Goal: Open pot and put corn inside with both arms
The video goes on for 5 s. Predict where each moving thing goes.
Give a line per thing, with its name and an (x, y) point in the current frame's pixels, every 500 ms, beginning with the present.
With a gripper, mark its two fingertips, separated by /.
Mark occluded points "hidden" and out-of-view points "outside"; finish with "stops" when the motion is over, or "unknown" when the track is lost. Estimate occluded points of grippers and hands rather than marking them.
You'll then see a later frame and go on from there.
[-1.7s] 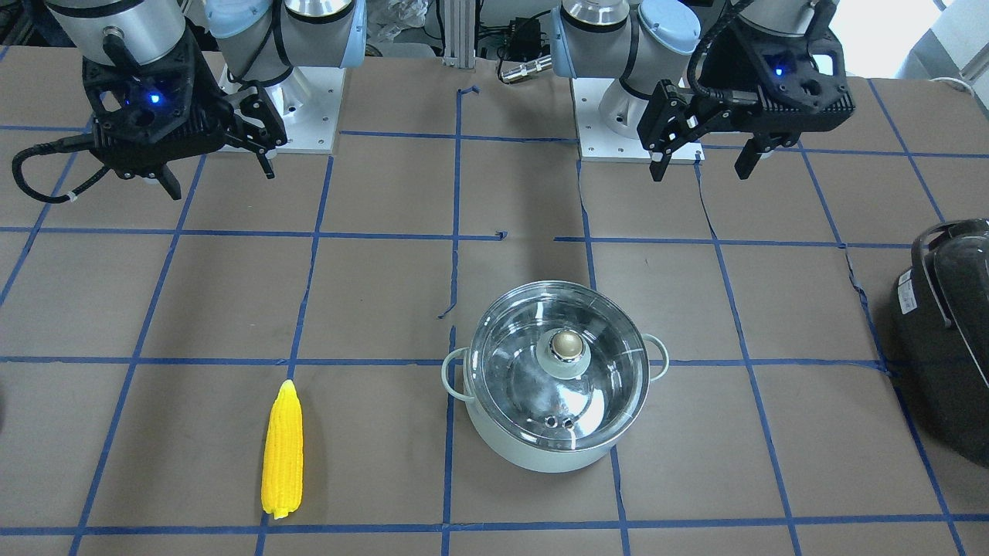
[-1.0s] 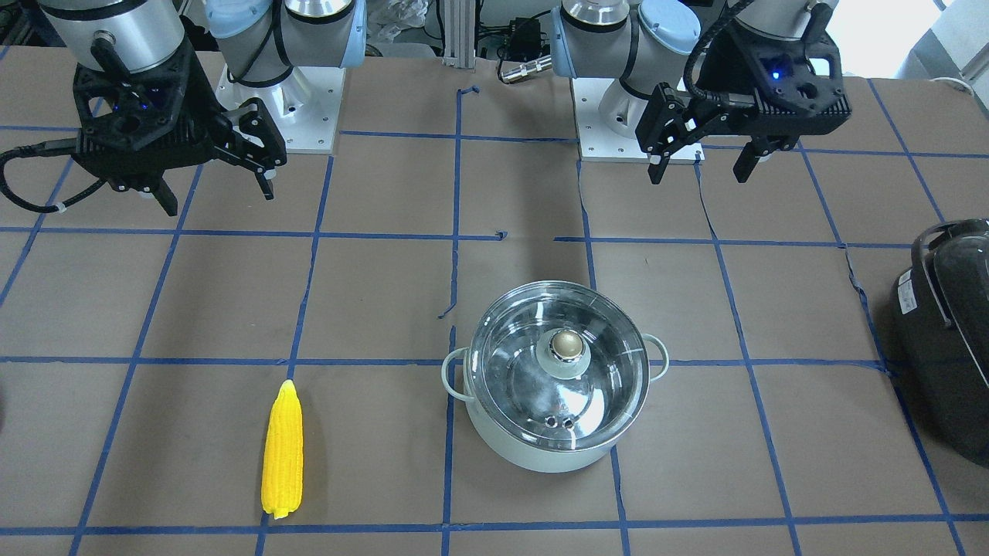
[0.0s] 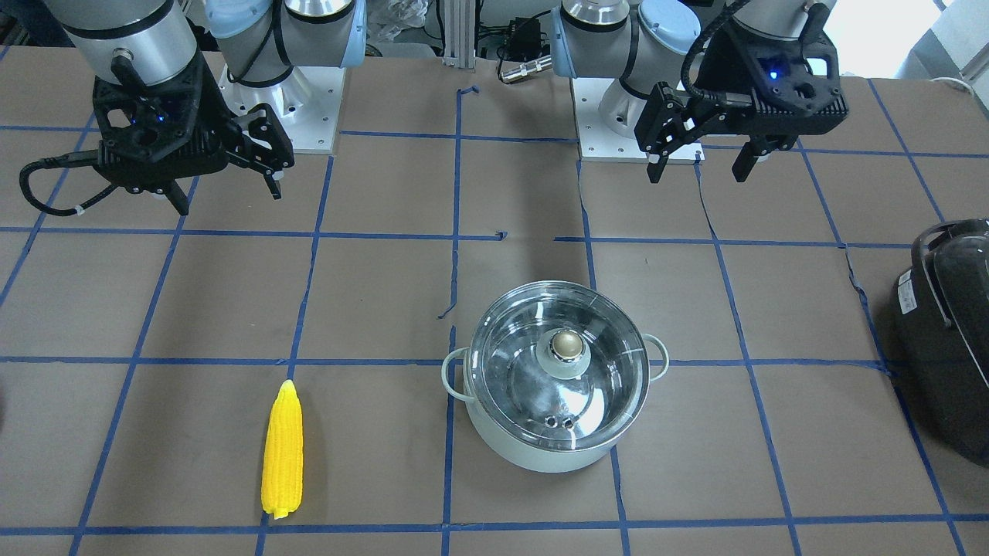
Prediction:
robot's left gripper: (732, 178)/(655, 179) (732, 178)/(654, 179) (731, 178)/(653, 179) (730, 178)/(652, 178) (730, 178)/(652, 178) (730, 178)/(652, 178) (730, 178)/(652, 178) (733, 192)/(655, 193) (669, 288)/(591, 288) (615, 333)/(541, 333) (606, 342)/(535, 342)

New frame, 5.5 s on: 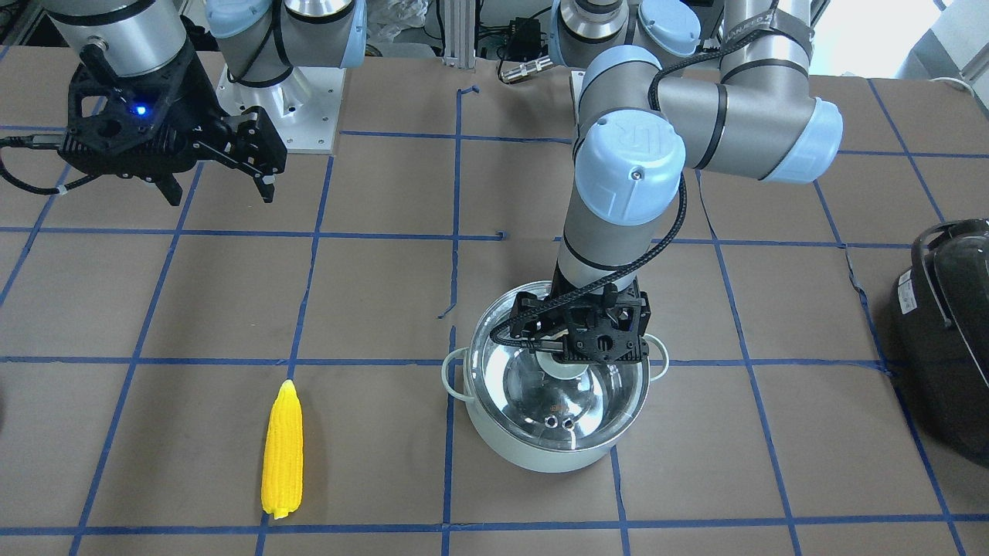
glass pot lid: (558, 365) (558, 365) (558, 364) (594, 364) (671, 366) (748, 368) (790, 372) (776, 380) (766, 384) (761, 381) (756, 379)
yellow corn cob: (283, 451) (283, 451) (283, 451) (283, 451) (283, 451) (283, 451) (283, 451) (283, 451) (294, 449) (322, 443) (349, 437)
robot's left gripper: (602, 346)/(533, 346) (595, 347)/(537, 347) (583, 350)/(547, 350) (589, 346)/(553, 346) (656, 342)/(618, 343) (795, 353)/(757, 354) (822, 365)/(788, 363) (800, 374)/(768, 372) (790, 373)/(759, 372) (785, 368)/(755, 367) (783, 365)/(753, 366)
robot's right gripper: (268, 198)/(182, 200) (269, 201)/(184, 203) (269, 201)/(184, 203) (270, 202)/(185, 204) (270, 207)/(186, 209) (275, 290)/(196, 291) (268, 413)/(200, 414) (288, 462)/(226, 462) (306, 450)/(252, 453) (302, 445)/(271, 448) (310, 448)/(281, 449)

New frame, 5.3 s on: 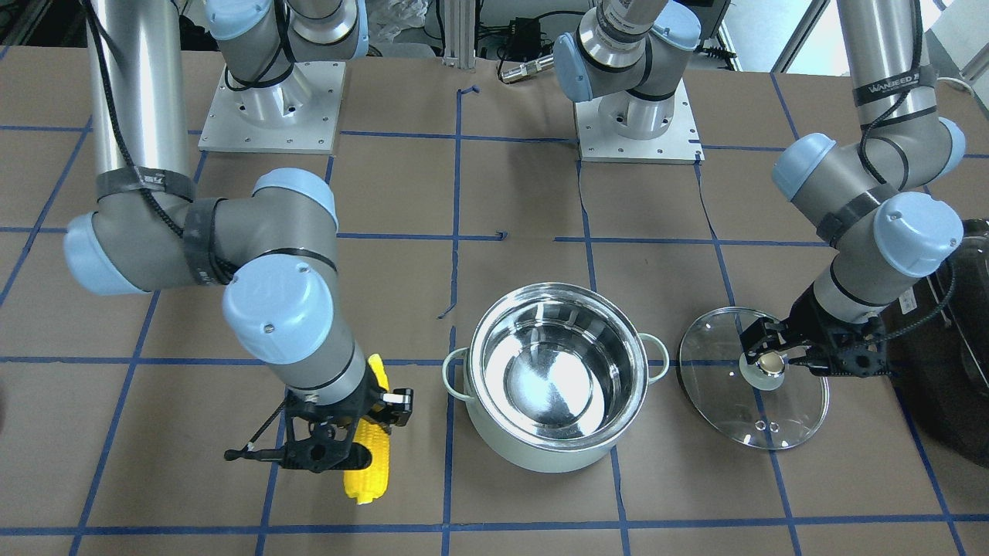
yellow corn cob: (368, 432) (435, 410) (502, 387) (556, 370) (555, 373) stops
robot's left gripper: (804, 360)/(748, 360) (832, 332)/(770, 332) (851, 260)/(780, 256) (847, 234)/(775, 229) (825, 235)/(752, 228) (816, 231)/(742, 224) (814, 230)/(741, 223) (814, 229)/(741, 222) (807, 225)/(732, 219) (748, 208)/(671, 207) (736, 227)/(655, 226)
robot's right gripper: (384, 427)/(354, 427) (487, 366)/(463, 366) (540, 335)/(516, 336) (564, 345)/(542, 347) (568, 355)/(545, 357) (581, 343)/(517, 350) (495, 315)/(422, 321) (331, 276)/(250, 278) (253, 246)/(171, 243) (246, 239)/(162, 235) (246, 239)/(162, 236)

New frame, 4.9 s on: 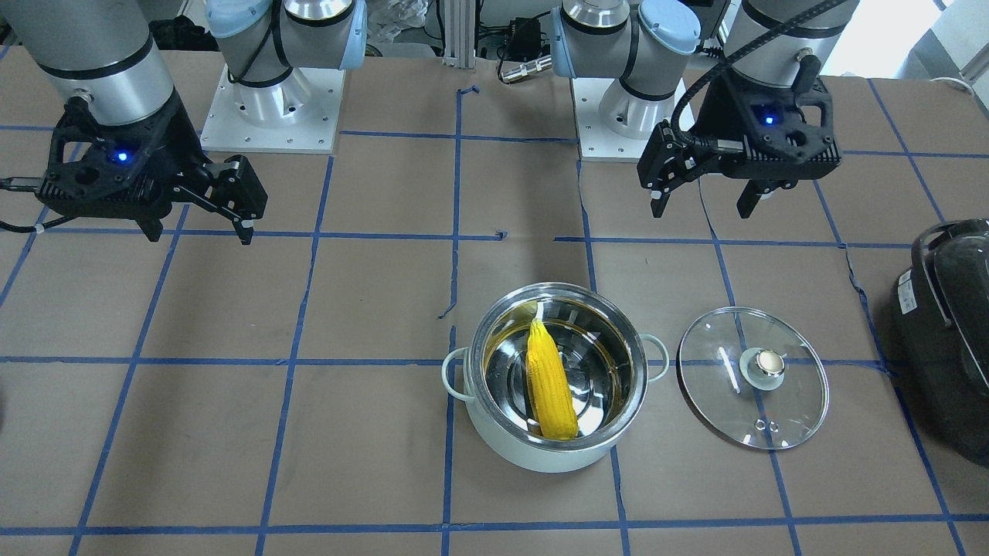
robot's left gripper: (736, 222)/(656, 222) (726, 235)/(647, 234) (706, 234)/(630, 230) stops

